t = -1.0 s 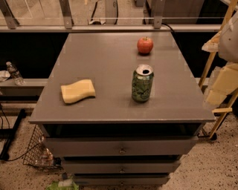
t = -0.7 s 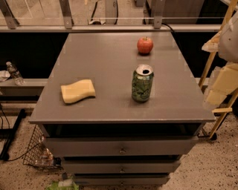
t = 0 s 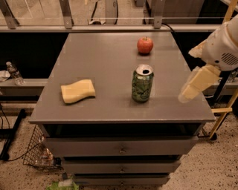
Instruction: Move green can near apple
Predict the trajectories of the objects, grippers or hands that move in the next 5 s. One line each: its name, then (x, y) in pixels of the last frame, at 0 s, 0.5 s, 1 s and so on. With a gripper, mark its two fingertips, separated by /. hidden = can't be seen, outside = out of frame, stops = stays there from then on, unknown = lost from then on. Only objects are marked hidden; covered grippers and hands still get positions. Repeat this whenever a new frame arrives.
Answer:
green soda can: (142, 84) (142, 84) (142, 84) (142, 84) (142, 84) (141, 84) (144, 81) (150, 76) (165, 62) (166, 60) (167, 55)
robot gripper: (181, 99)/(189, 53) (164, 99)/(175, 59) (153, 97)/(163, 62) (143, 95)/(151, 65) (137, 88)/(141, 73) (136, 87)/(140, 74) (140, 83)/(143, 71) (145, 80)/(148, 67) (159, 66)/(162, 55) (160, 64)/(163, 53) (161, 56)/(164, 46)

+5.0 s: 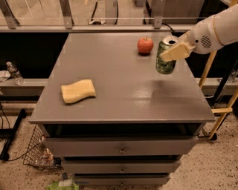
green soda can: (167, 55) (169, 49) (170, 46) (168, 44) (167, 44) (165, 45) (164, 45) (163, 45) (162, 45) stops
robot gripper: (161, 56)/(164, 46) (164, 49)/(166, 40) (165, 45)/(166, 37) (164, 43)/(165, 35) (161, 43)/(162, 35) (159, 44)/(160, 36) (157, 44)/(159, 37) (157, 44)/(158, 37) (155, 45)/(157, 37) (155, 47)/(157, 34) (155, 49)/(158, 31)

